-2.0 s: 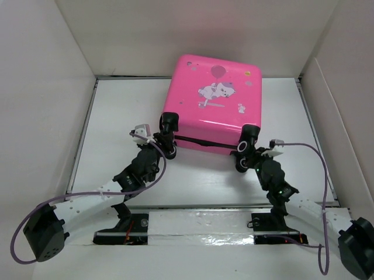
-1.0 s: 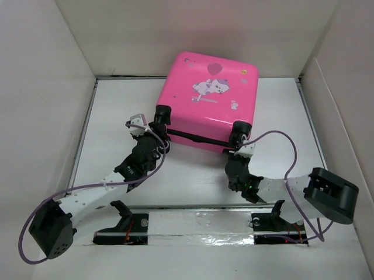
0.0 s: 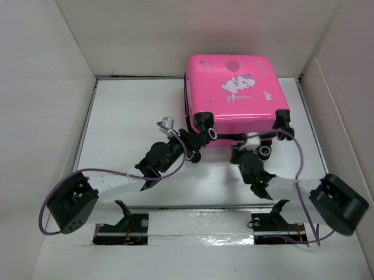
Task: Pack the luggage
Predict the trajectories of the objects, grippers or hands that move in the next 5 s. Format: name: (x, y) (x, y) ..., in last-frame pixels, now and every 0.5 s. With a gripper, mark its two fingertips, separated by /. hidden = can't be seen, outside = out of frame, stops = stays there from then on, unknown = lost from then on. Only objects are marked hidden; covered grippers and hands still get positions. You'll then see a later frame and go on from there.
pink suitcase: (235, 103) (240, 100) (240, 100) (240, 100) (240, 100) (228, 104) (221, 106) (216, 106) (214, 104) (213, 103) (210, 101)
robot's left gripper: (200, 136)/(205, 136) (215, 158)/(215, 158) (188, 146)/(201, 148) (205, 137)/(223, 140) (213, 138)/(222, 139) (176, 136)/(184, 135) (172, 134)/(180, 133) (165, 127)/(172, 125) stops
robot's right gripper: (235, 144)/(235, 144) (192, 150)/(192, 150) (218, 151)/(226, 149) (228, 153)/(243, 151) (230, 154)/(245, 151) (240, 154)/(241, 154) (242, 154)/(254, 156) (246, 152)/(261, 154) (242, 145)/(252, 144) (247, 143)/(257, 143) (244, 144)/(251, 143)

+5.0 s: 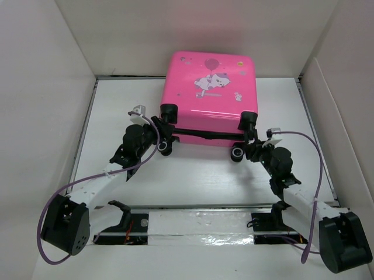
pink suitcase: (210, 101) (207, 100) (205, 99) (204, 100) (203, 100) (202, 100) (202, 100) (202, 100) (202, 100) (206, 99) (206, 99)
robot's right gripper: (245, 143)/(251, 143) (243, 139)/(248, 138) (248, 132)/(248, 132) (242, 138)/(250, 138) (241, 132)/(248, 131) (240, 132)/(246, 131) (237, 140)/(244, 139) (238, 136)/(242, 135) (238, 137)/(239, 136) (212, 151)/(212, 151) (241, 140)/(244, 140)

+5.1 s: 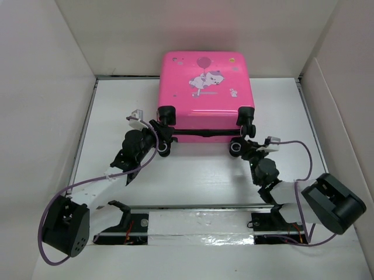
robot's right gripper: (242, 138)/(248, 139) (239, 133)/(247, 133) (240, 131)/(246, 131) (242, 130)/(244, 130) (230, 134)/(231, 134) (214, 140)/(214, 140) (243, 141)/(249, 142) (240, 132)/(247, 132) (239, 132)/(245, 132) (239, 132)/(243, 131) (240, 128)/(245, 128)

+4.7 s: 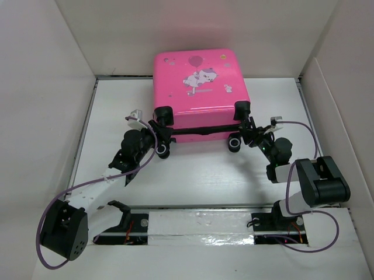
pink suitcase: (200, 97) (198, 96) (197, 95) (195, 95) (194, 94) (193, 94) (192, 94) (191, 93) stops
robot's right gripper: (241, 127)/(246, 127) (240, 127)/(244, 127) (235, 125)/(240, 125) (232, 123)/(235, 123) (234, 121)/(239, 120) (234, 120)/(239, 119) (236, 120)/(242, 120) (232, 123)/(236, 123) (235, 118)/(239, 118) (234, 118)/(240, 117) (231, 120)/(237, 119)

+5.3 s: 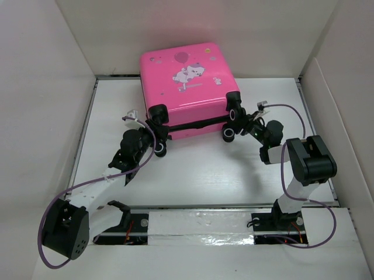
robot's right gripper: (228, 119)/(233, 117) (227, 117)/(232, 115) (227, 115)/(233, 114) (229, 115)/(234, 114) (232, 114)/(234, 114) (226, 115)/(228, 115) (208, 138)/(208, 138) (217, 132)/(222, 131) (219, 116)/(228, 115) (223, 123)/(231, 122) (225, 117)/(233, 115)

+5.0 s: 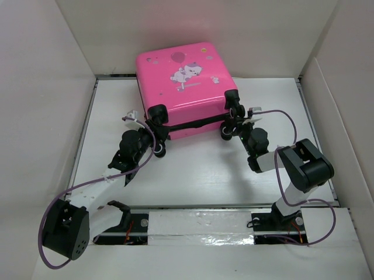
pink suitcase: (186, 92) (186, 92) (186, 92) (187, 92) (190, 94) (188, 97) (188, 97) (188, 98) (190, 99) (192, 100) (193, 99)
robot's left gripper: (161, 129)/(167, 126) (161, 129)/(167, 127) (161, 129)/(168, 127) (163, 130)/(170, 127) (172, 134)/(177, 131) (168, 138)/(174, 136) (168, 138)/(174, 136) (168, 138)/(174, 136) (170, 139)/(176, 138) (170, 139)/(176, 138) (174, 137)/(179, 135)
robot's right gripper: (225, 117)/(233, 115) (223, 117)/(230, 116) (224, 117)/(226, 116) (200, 127)/(201, 126) (166, 153)/(166, 153) (212, 131)/(221, 128) (203, 136)/(210, 133) (205, 132)/(205, 132) (218, 132)/(218, 132) (214, 135)/(214, 135) (160, 148)/(160, 148)

